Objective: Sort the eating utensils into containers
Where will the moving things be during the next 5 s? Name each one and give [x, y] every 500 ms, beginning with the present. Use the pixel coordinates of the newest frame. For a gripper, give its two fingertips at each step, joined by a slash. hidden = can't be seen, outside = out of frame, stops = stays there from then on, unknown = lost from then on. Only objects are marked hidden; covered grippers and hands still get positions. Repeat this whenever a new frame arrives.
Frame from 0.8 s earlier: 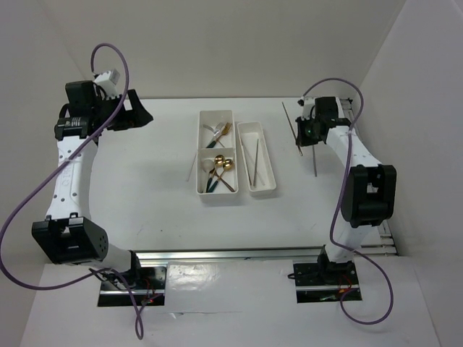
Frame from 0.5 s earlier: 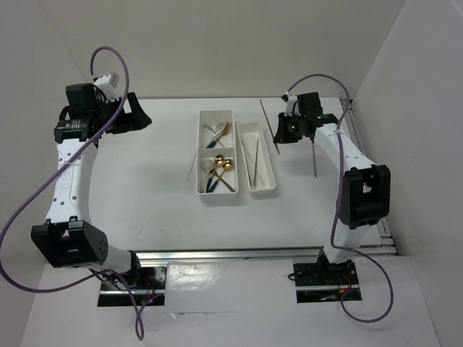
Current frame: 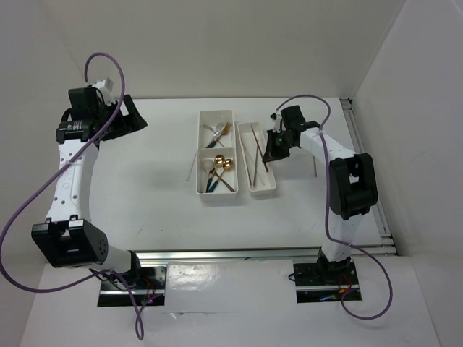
brown chopstick: [260, 148] [262, 159] stops
white chopstick: [193, 161] [193, 161] [193, 161] [193, 161] [193, 160] [190, 153] [166, 145] [173, 114] [227, 138] [243, 145] [249, 152]
robot's left gripper: [124, 131]/[145, 123] [156, 155]/[176, 157] [178, 173]/[188, 176] [188, 166]/[197, 169] [188, 168]/[195, 170] [188, 163]/[188, 163] [168, 160]/[168, 160] [174, 125]/[174, 125] [234, 151]/[234, 151] [243, 148]/[243, 148] [248, 158]/[248, 158]
robot's right gripper: [263, 161]/[263, 161] [255, 155]/[262, 155] [286, 124]/[292, 124] [293, 128]/[300, 128] [295, 128]/[301, 128] [295, 128]/[301, 128] [295, 132]/[300, 132] [295, 136]/[301, 136] [297, 137]/[303, 137] [299, 140]/[305, 140] [300, 147]/[306, 147]

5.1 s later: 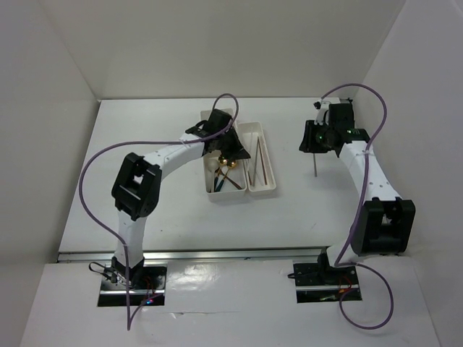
white chopstick: [250, 153] [252, 159] [252, 159] [252, 159] [252, 159] [252, 159] [252, 159] [252, 159] [253, 159] [258, 160] [258, 160]
dark grey chopstick: [314, 153] [314, 153] [314, 153] [314, 153] [314, 152] [312, 151] [287, 147] [262, 144] [258, 148] [262, 162] [263, 162]
robot's left gripper: [249, 157]/[249, 157] [248, 158]/[257, 153] [217, 107]/[236, 106] [152, 109]/[177, 110] [139, 114]/[165, 113] [135, 117]/[161, 116] [125, 140]/[149, 135] [123, 146]/[147, 140] [126, 149]/[149, 143] [129, 150]/[151, 144] [139, 154]/[160, 151]
robot's right gripper: [300, 148]/[307, 148] [304, 153]/[312, 153] [310, 163]/[317, 164] [313, 168]/[318, 168] [314, 162]/[317, 162] [314, 159]/[314, 159] [260, 128]/[260, 128] [261, 149]/[261, 149] [259, 157]/[259, 157] [257, 163]/[264, 164] [272, 123]/[280, 121]

